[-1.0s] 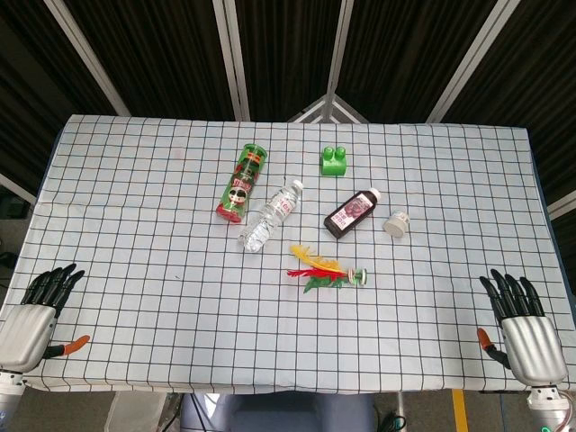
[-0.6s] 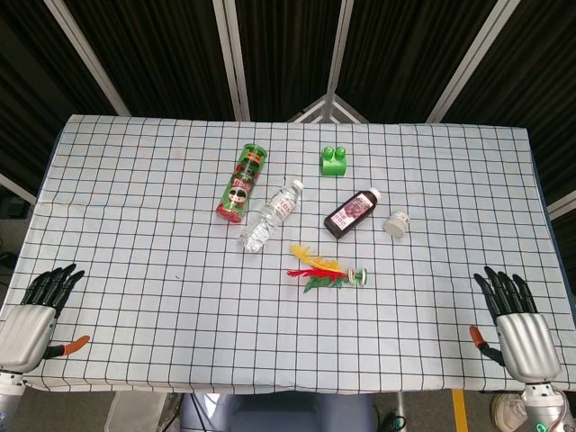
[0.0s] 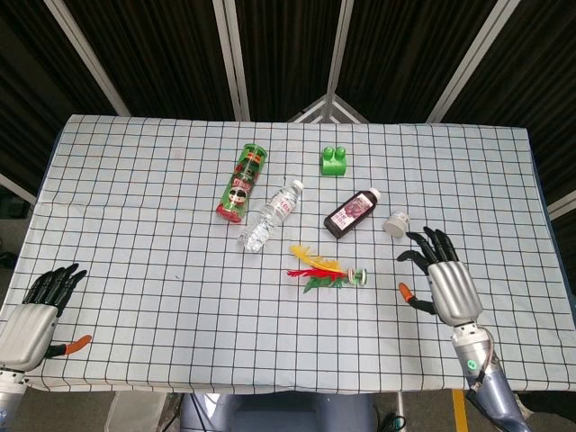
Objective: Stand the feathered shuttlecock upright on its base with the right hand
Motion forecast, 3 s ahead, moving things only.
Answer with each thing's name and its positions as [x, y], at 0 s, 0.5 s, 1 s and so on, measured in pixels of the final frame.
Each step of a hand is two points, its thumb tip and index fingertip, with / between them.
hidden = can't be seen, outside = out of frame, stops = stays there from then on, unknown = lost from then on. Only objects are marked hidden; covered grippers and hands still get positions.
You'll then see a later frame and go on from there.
colorful feathered shuttlecock: [327, 272] [327, 272] [327, 272] [327, 272] [325, 273] [335, 267] [360, 262]
right robot hand: [400, 283]/[398, 259] [330, 286]/[328, 267] [309, 281]/[308, 267] [298, 285]/[297, 273] [295, 280]/[294, 275] [318, 265]/[318, 261] [368, 254]/[366, 247]

